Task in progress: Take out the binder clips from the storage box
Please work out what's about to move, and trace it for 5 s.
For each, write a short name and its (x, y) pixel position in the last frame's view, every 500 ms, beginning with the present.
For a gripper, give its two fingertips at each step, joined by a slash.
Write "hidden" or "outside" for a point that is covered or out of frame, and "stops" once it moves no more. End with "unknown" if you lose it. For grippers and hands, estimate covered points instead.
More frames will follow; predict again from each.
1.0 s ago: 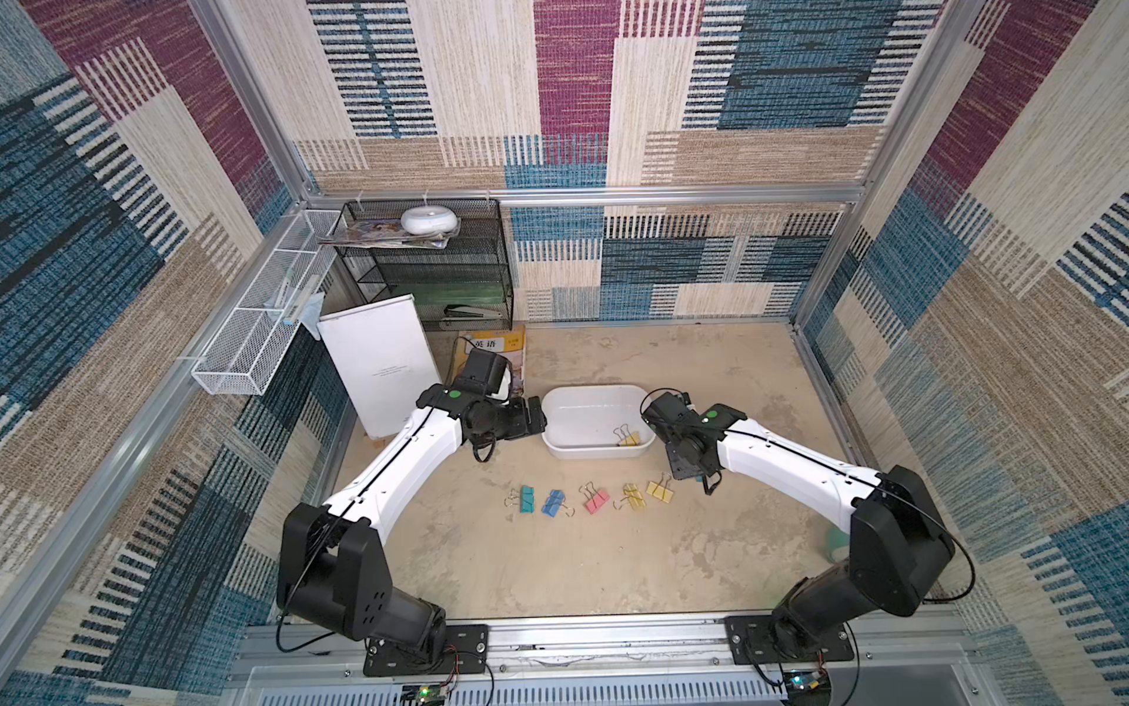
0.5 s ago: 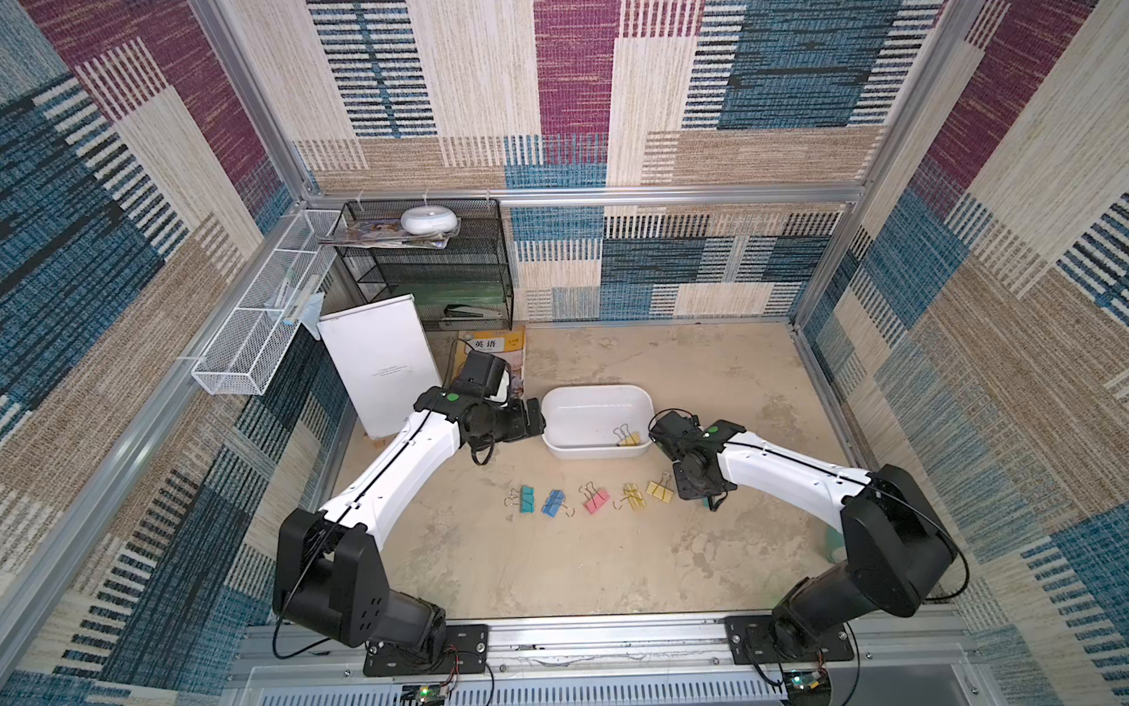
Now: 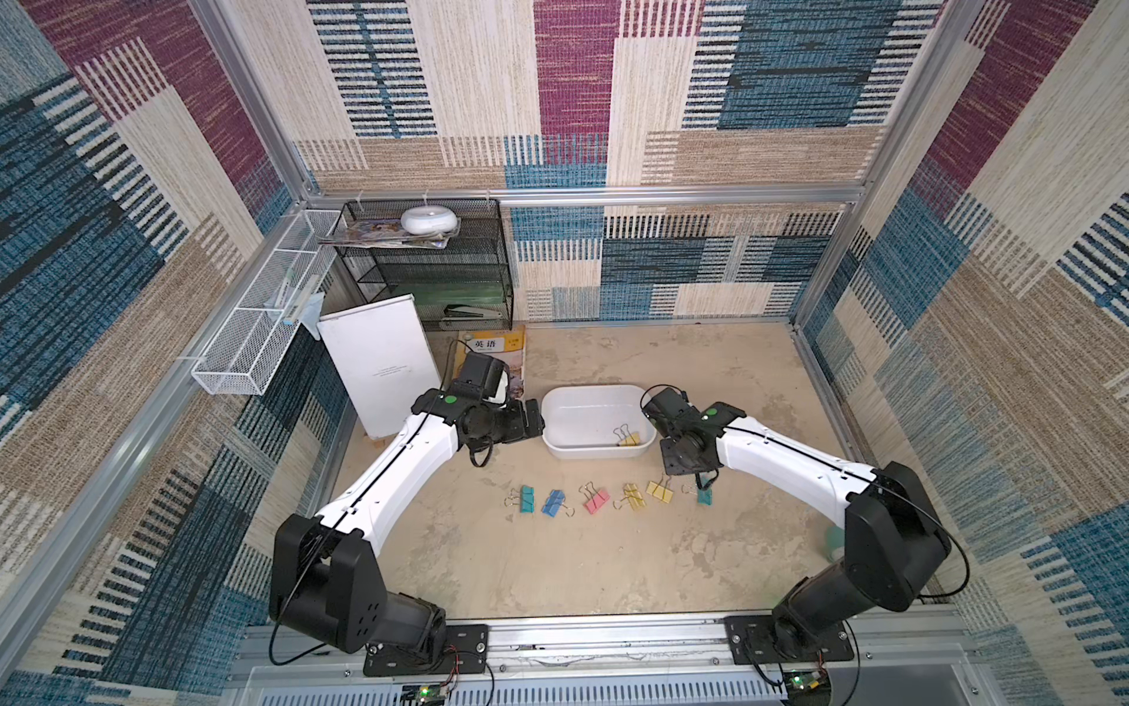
yellow binder clip: (628, 436) (628, 436) (628, 436) (626, 436) (622, 434) (622, 423) (668, 424) (707, 454) (731, 488) stops
robot's right gripper: (680, 461)/(696, 458) (631, 426)/(648, 422) (616, 431)/(630, 428) (614, 433)/(626, 431) (617, 427)/(620, 426) (618, 410)/(619, 410) (667, 402)/(669, 402) (727, 451)/(729, 451) (741, 478)/(743, 478) (740, 472)/(741, 473) (736, 466)/(750, 474)

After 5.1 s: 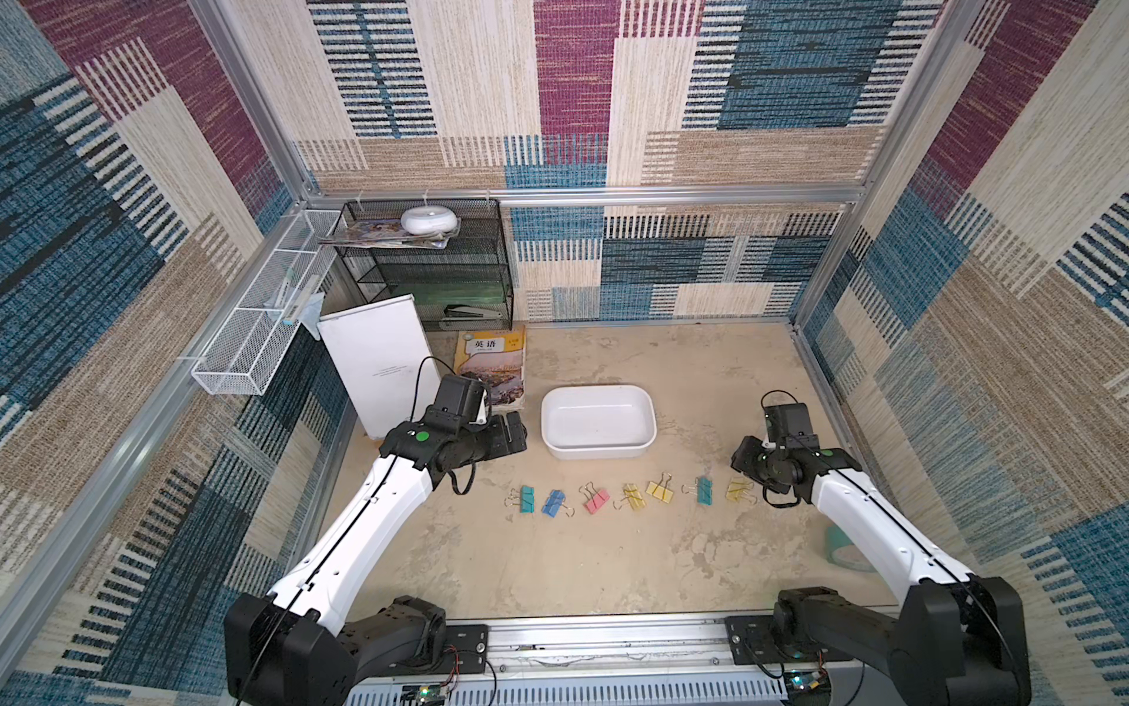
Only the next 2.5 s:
robot's left gripper: (480, 445)/(525, 432) (440, 439)/(489, 425) (414, 438)/(459, 431) (411, 444)/(455, 435) (421, 431)/(465, 424) (421, 431)/(465, 424)
robot's right gripper: (734, 456)/(757, 469) (748, 406)/(792, 427) (750, 405)/(797, 417) (747, 418)/(794, 427) (743, 412)/(790, 419) (742, 412)/(790, 418)

